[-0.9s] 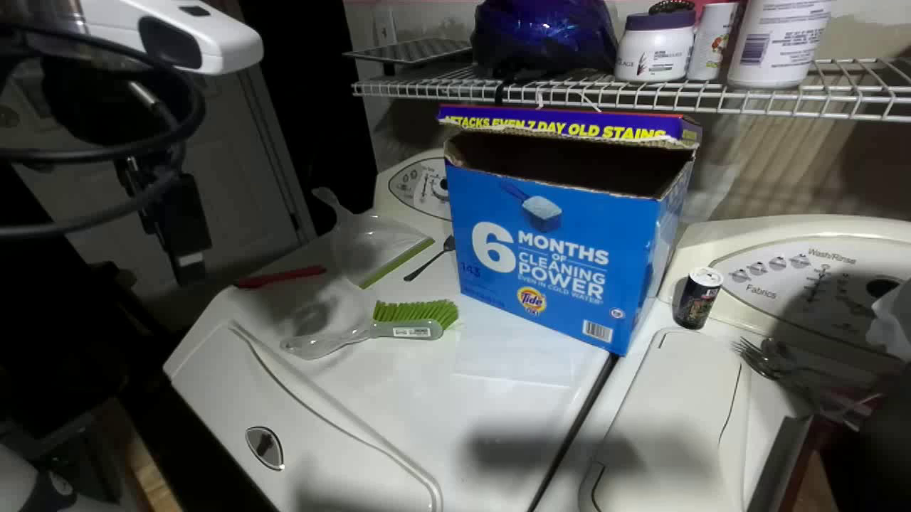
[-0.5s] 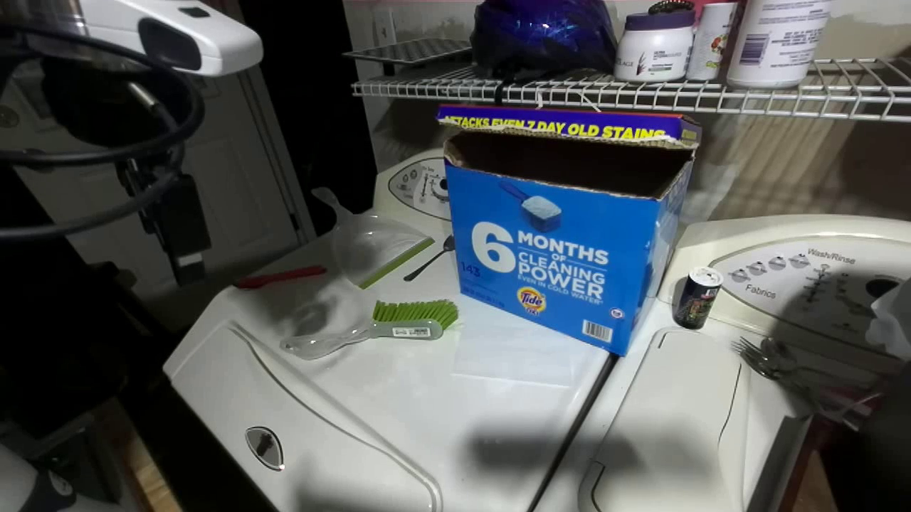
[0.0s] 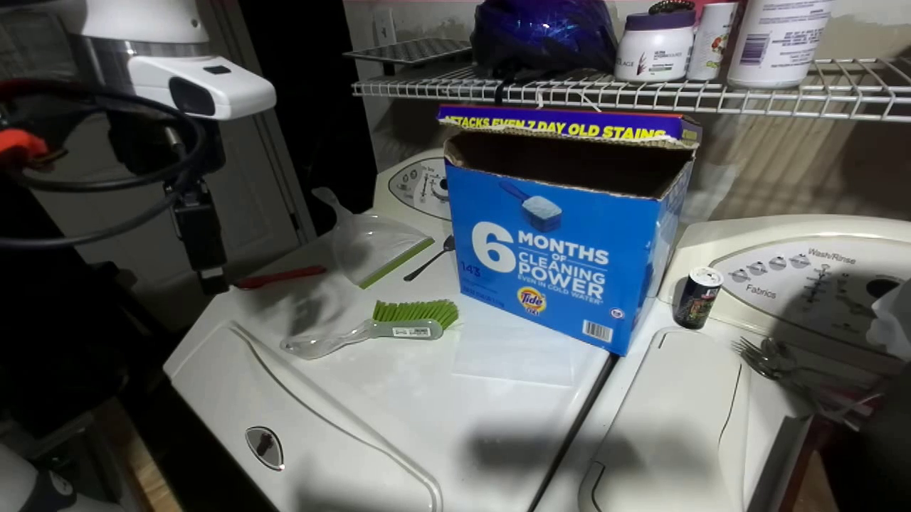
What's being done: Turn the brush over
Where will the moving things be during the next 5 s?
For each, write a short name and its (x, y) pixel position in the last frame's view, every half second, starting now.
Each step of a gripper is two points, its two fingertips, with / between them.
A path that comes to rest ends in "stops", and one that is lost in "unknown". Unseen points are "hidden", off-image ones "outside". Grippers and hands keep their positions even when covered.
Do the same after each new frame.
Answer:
clear brush with green bristles: (380, 326) (380, 326) (380, 326) (380, 326) (380, 326) (373, 328) (359, 334) (345, 339) (332, 351) (343, 352) (360, 339)
gripper: (216, 292)/(206, 253) (265, 314)/(261, 278) (290, 320)/(284, 283) (296, 340)/(290, 302) (314, 351)/(306, 315) (321, 357)/(316, 336) (312, 360)/(310, 354) (278, 370)/(277, 365) (261, 370)/(260, 367) (279, 357)/(276, 358) (305, 337)/(301, 340)

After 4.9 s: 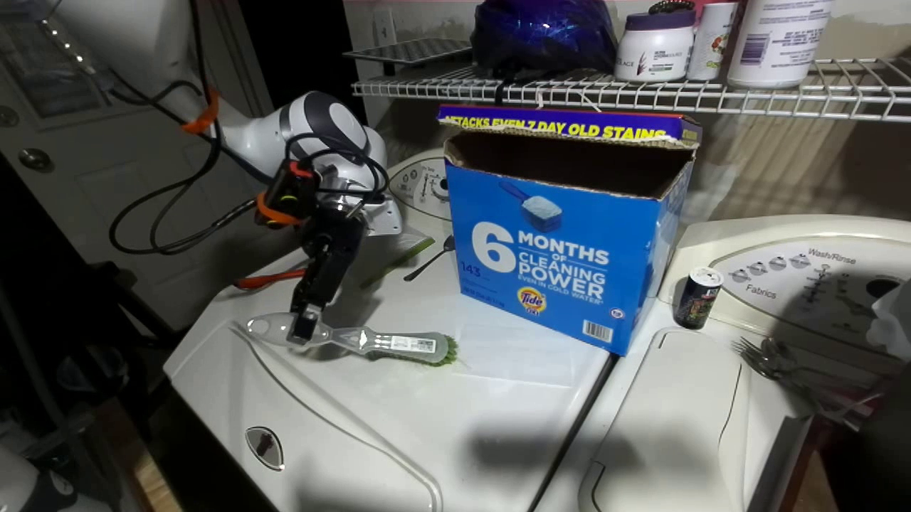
clear brush with green bristles: (357, 340) (375, 335) (384, 330) stops
thin white sheet: (515, 354) (527, 353) stops
gripper: (301, 339)/(297, 342) (319, 330)/(315, 335) (330, 322)/(325, 328) (333, 314)/(328, 321) (334, 309)/(329, 317) (344, 297)/(324, 325) (357, 284)/(326, 326) (368, 297)/(341, 327) (384, 282)/(365, 300) (389, 276)/(378, 281) (379, 271)/(375, 261)

